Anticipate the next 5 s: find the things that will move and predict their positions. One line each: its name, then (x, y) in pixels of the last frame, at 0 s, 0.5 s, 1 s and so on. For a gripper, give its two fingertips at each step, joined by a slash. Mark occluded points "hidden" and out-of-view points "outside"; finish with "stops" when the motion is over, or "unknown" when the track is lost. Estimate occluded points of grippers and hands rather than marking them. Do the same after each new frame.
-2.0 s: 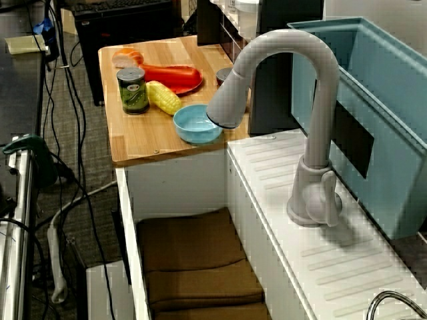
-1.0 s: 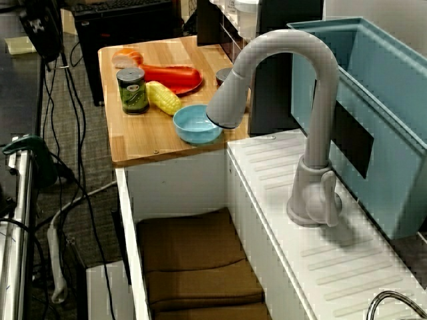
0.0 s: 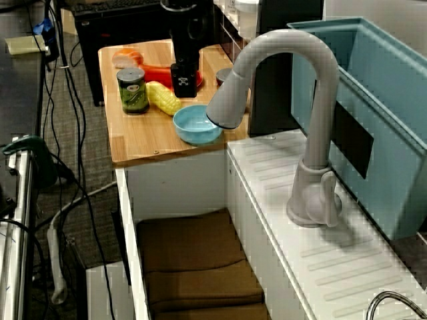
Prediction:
black robot gripper: (185, 97)/(189, 79) (175, 91)/(184, 74) (171, 90)/(182, 74) (178, 96)/(189, 79) (180, 107)/(187, 89) (180, 109)/(187, 91) (181, 106)/(187, 88) (183, 110)/(188, 90) (187, 117)/(191, 97) (197, 141)/(200, 119) (209, 157)/(209, 135)

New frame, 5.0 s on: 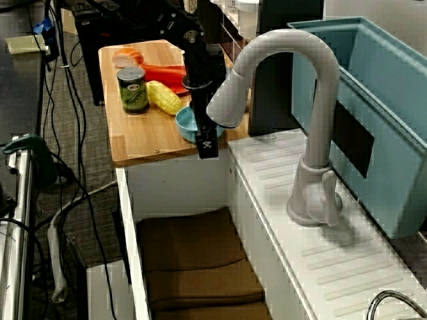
light blue bowl: (200, 124) (205, 123) (207, 113) (199, 101) (188, 82) (178, 64) (172, 49) (171, 44) (173, 45) (175, 45) (177, 45)
black robot gripper: (209, 157)/(209, 135) (212, 147)/(212, 136) (207, 133)/(209, 123) (198, 119)/(201, 110) (188, 98)/(190, 89) (179, 77)/(180, 69) (175, 62)/(176, 55) (175, 57)/(177, 50) (177, 58)/(179, 51) (180, 59)/(181, 51) (183, 58)/(184, 51)

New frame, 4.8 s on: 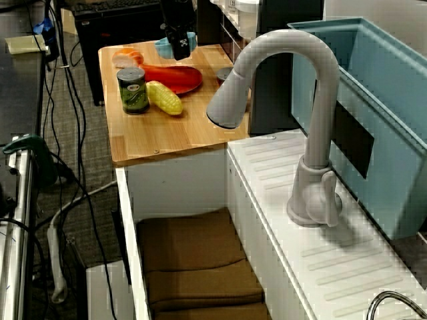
light blue bowl: (176, 45) (177, 45) (183, 54) (186, 59) stops
black robot gripper: (183, 59)/(183, 51) (184, 58)/(185, 51) (187, 62)/(187, 55) (188, 68)/(187, 56) (187, 66)/(187, 54) (187, 62)/(186, 51) (183, 58)/(184, 46) (171, 52)/(177, 39) (156, 53)/(163, 39) (145, 57)/(150, 42) (135, 57)/(141, 41)

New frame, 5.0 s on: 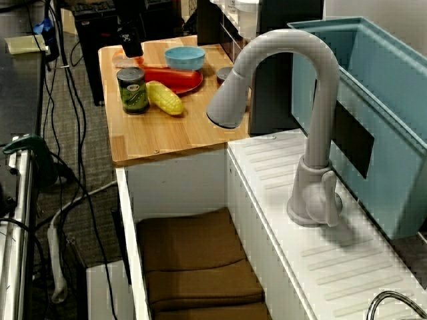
green-labelled can: (133, 91) (133, 91) (133, 91) (133, 91) (133, 91) (133, 91) (133, 91) (133, 92) (134, 94) (133, 96) (133, 101)
black robot gripper: (135, 57)/(141, 41) (131, 56)/(138, 41) (127, 55)/(134, 40) (120, 54)/(127, 46) (119, 54)/(123, 50) (119, 63)/(124, 59) (120, 72)/(125, 68) (123, 77)/(128, 73) (128, 80)/(132, 76) (127, 82)/(131, 78) (127, 88)/(131, 83)

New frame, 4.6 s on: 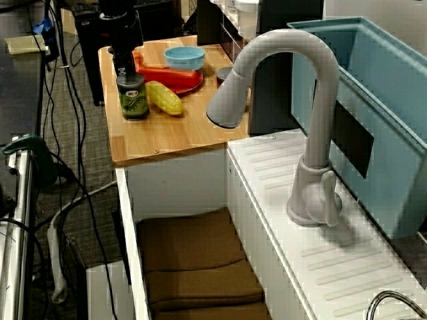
green-labelled can: (133, 97) (133, 102) (133, 107) (133, 109) (131, 112) (132, 116) (133, 118) (135, 120) (136, 122) stops
black robot gripper: (125, 82)/(130, 78) (127, 89)/(131, 85) (128, 96)/(133, 91) (128, 97)/(132, 93) (123, 101)/(128, 96) (120, 107)/(125, 102) (122, 107)/(127, 102) (125, 106)/(130, 101) (128, 105)/(132, 100) (132, 98)/(135, 93) (137, 89)/(141, 80)

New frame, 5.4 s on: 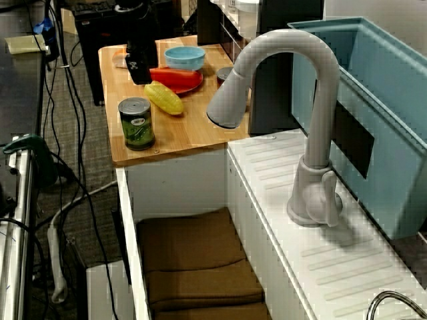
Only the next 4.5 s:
yellow toy corn cob: (163, 97) (163, 97) (163, 97) (164, 98) (165, 100) (166, 98) (167, 94) (167, 90) (168, 88) (169, 86)
black robot gripper: (141, 84)/(151, 67) (145, 87)/(158, 72) (149, 90)/(165, 76) (152, 95)/(170, 82) (152, 107)/(170, 93) (153, 110)/(169, 95) (155, 106)/(169, 92) (156, 103)/(168, 89) (156, 101)/(168, 87) (157, 100)/(170, 85)

